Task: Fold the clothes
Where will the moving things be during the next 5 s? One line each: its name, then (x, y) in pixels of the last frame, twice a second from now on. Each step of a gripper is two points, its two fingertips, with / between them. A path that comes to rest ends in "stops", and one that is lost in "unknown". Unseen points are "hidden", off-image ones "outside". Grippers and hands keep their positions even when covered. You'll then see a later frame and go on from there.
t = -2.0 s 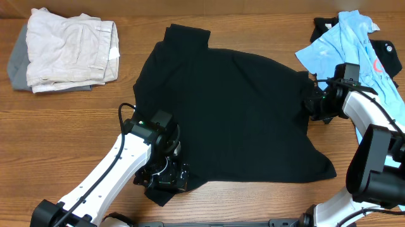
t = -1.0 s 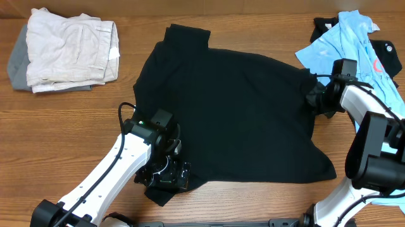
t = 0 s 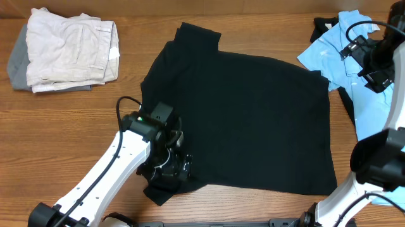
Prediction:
robot's left gripper: (157, 175)/(187, 177) (157, 176)/(187, 182) (164, 180)/(194, 189) (165, 181)/(194, 189) (172, 179)/(197, 185) (184, 183)/(185, 183) (184, 183)/(185, 183) (184, 183)/(185, 183) (185, 183)/(185, 183) (183, 185)/(184, 185) (179, 188)/(179, 188)
robot's right gripper: (342, 61)/(367, 85) (355, 70)/(382, 102) (330, 124)/(352, 157) (317, 143)/(336, 174) (311, 153)/(329, 183) (316, 164)/(330, 195) (328, 166)/(335, 198) (329, 169)/(335, 201) (322, 173)/(326, 204) (323, 182)/(324, 193) (322, 191)/(322, 192)

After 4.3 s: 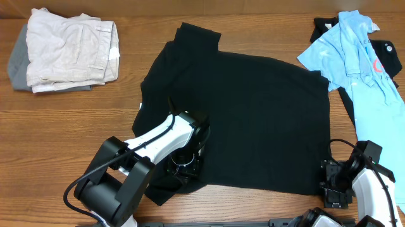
black T-shirt: (234, 119) (235, 116) (235, 113) (236, 110) (236, 103) (234, 100) stops
robot's left gripper: (185, 183)/(185, 183) (181, 186)/(181, 186) (180, 187)/(180, 187) (190, 142)/(190, 142) (192, 112)/(192, 112) (187, 110)/(187, 110) (171, 106)/(194, 118) (153, 101)/(186, 109) (151, 125)/(177, 123) (159, 125)/(180, 123) (158, 123)/(178, 119)
robot's right gripper: (323, 175)/(325, 200) (320, 191)/(321, 195) (325, 189)/(325, 189) (333, 175)/(333, 175) (337, 161)/(337, 161) (325, 127)/(325, 127) (315, 115)/(325, 142) (301, 87)/(321, 111) (280, 94)/(301, 114) (278, 100)/(299, 118) (277, 100)/(300, 118)

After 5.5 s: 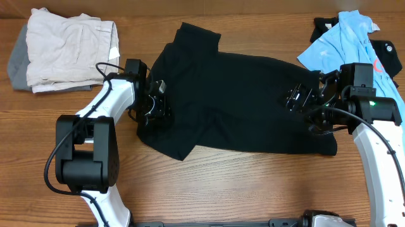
robot's left gripper: (164, 120)/(172, 118) (168, 122)/(168, 122) (164, 121)/(166, 121) (156, 124)/(164, 123) (157, 125)/(165, 124) (161, 125)/(163, 124) (158, 121)/(164, 121) (158, 120)/(164, 120) (161, 120)/(165, 120) (161, 123)/(164, 122) (162, 125)/(162, 125)

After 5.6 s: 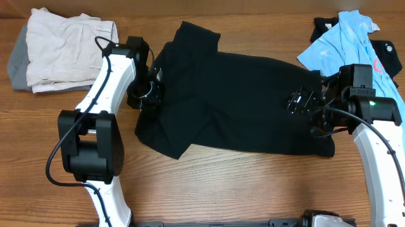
black T-shirt: (231, 99) (230, 97) (228, 96) (223, 92) stops
robot's left gripper: (158, 109)/(158, 109) (158, 102)/(158, 102) (156, 75)/(156, 75) (146, 66)/(146, 66) (136, 55)/(152, 58) (133, 84)/(153, 87) (131, 117)/(150, 118) (134, 115)/(149, 115) (143, 115)/(143, 115) (138, 83)/(140, 83) (126, 79)/(140, 81)
robot's right gripper: (281, 104)/(305, 121) (281, 104)/(305, 121) (283, 104)/(307, 121) (282, 104)/(307, 122) (280, 111)/(305, 128) (280, 111)/(304, 129) (280, 112)/(304, 129) (279, 112)/(304, 128) (279, 112)/(304, 128) (279, 112)/(304, 128) (279, 116)/(304, 132)

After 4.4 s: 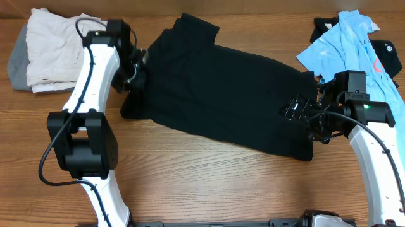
robot's left gripper: (140, 89)/(140, 89) (127, 76)/(139, 78) (125, 98)/(154, 97) (126, 101)/(155, 98) (126, 100)/(155, 98) (127, 103)/(156, 101) (127, 103)/(156, 101) (127, 103)/(156, 101) (127, 103)/(156, 101) (128, 103)/(155, 100) (159, 106)/(159, 106)
robot's right gripper: (279, 112)/(304, 128) (279, 115)/(304, 131) (286, 121)/(312, 137) (294, 119)/(318, 135) (300, 123)/(320, 137) (302, 127)/(314, 136) (305, 129)/(311, 133) (310, 128)/(310, 128) (317, 121)/(318, 121) (321, 123)/(327, 128) (303, 135)/(304, 135)

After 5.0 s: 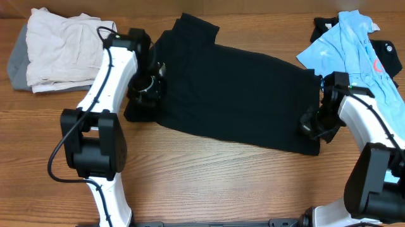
black T-shirt: (226, 90) (226, 90) (225, 90) (225, 90) (222, 92) (225, 94) (224, 94) (223, 95) (217, 98) (203, 105) (201, 106)
robot's left gripper: (159, 106)/(159, 106) (155, 119)/(155, 119) (143, 117)/(144, 117) (141, 126)/(141, 126) (121, 146)/(121, 146) (117, 145)/(117, 145) (135, 112)/(135, 112) (156, 115)/(156, 115) (135, 123)/(135, 123) (120, 142)/(120, 142) (118, 139)/(118, 138)
robot's right gripper: (303, 135)/(304, 135) (300, 143)/(300, 144) (300, 143)/(300, 143) (300, 143)/(300, 143) (308, 140)/(308, 140) (322, 145)/(322, 145) (311, 118)/(313, 120) (298, 129)/(298, 129) (306, 140)/(306, 140) (307, 139)/(307, 139) (300, 136)/(300, 136)

